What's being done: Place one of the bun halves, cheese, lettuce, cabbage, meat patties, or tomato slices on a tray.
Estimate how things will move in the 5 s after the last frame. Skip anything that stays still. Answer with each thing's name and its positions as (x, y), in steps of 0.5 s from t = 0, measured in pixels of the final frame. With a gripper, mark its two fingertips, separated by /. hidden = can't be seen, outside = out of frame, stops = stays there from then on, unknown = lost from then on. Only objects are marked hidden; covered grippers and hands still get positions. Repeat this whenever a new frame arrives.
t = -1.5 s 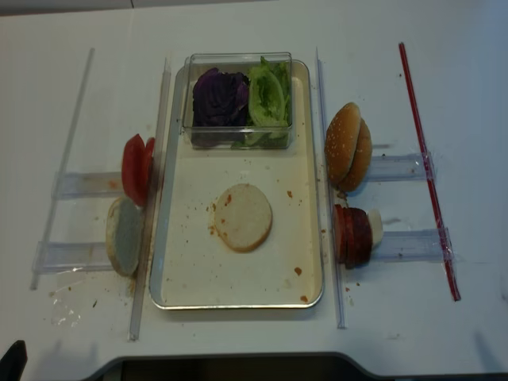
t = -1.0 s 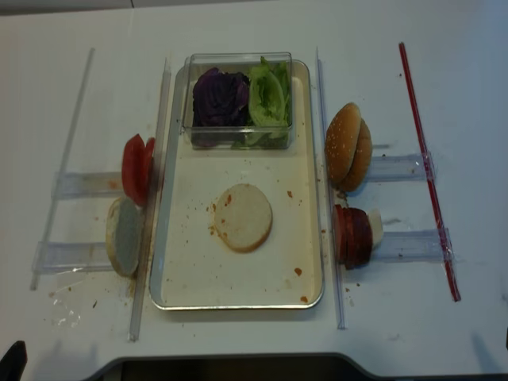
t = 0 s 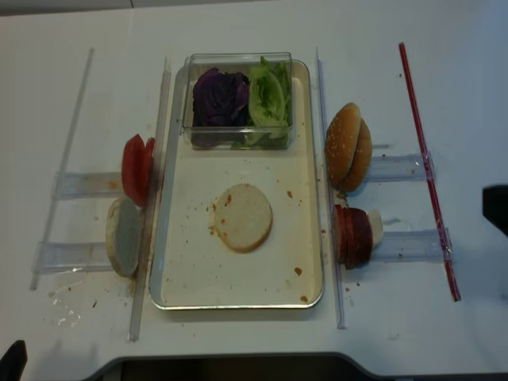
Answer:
right gripper: (483, 211)/(487, 195) (411, 159)/(429, 146) (338, 107)/(371, 97) (265, 54)/(313, 47) (254, 67)/(299, 61) (246, 83)/(288, 77) (242, 83)/(283, 76) (246, 89)/(284, 84) (255, 90)/(285, 89) (263, 91)/(278, 91) (268, 89)/(274, 89)

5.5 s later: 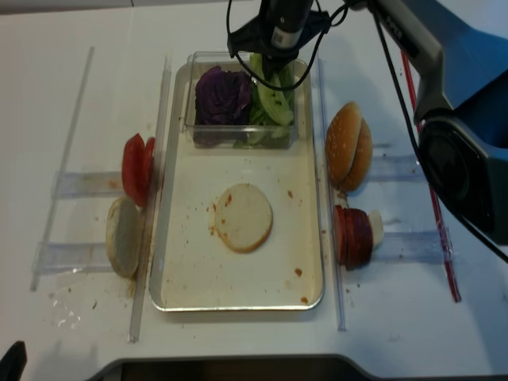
green lettuce leaf: (271, 89) (270, 65) (263, 78) (248, 139) (235, 191) (236, 211) (241, 213) (243, 211) (248, 207) stops
right gripper: (268, 78)/(274, 78) (264, 54)/(270, 54) (255, 64)/(261, 64) (239, 127)/(245, 127) (227, 178)/(233, 178) (228, 200)/(234, 199) (230, 202)/(239, 201) (226, 202)/(248, 193) (224, 199)/(259, 181) (224, 185)/(264, 163) (227, 163)/(267, 141)

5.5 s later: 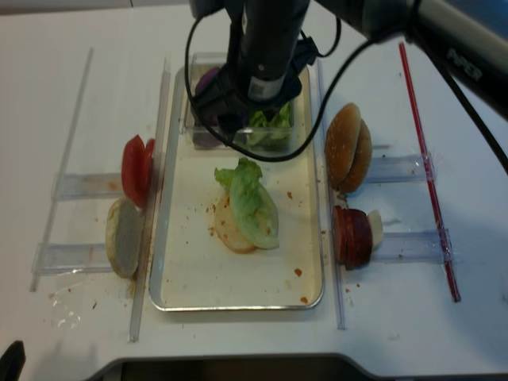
right gripper: (229, 141)/(270, 121) (271, 83)/(315, 70) (363, 41)/(410, 37) (432, 71)/(486, 66) (468, 137)/(503, 132) (495, 212)/(506, 209) outside outside outside outside outside

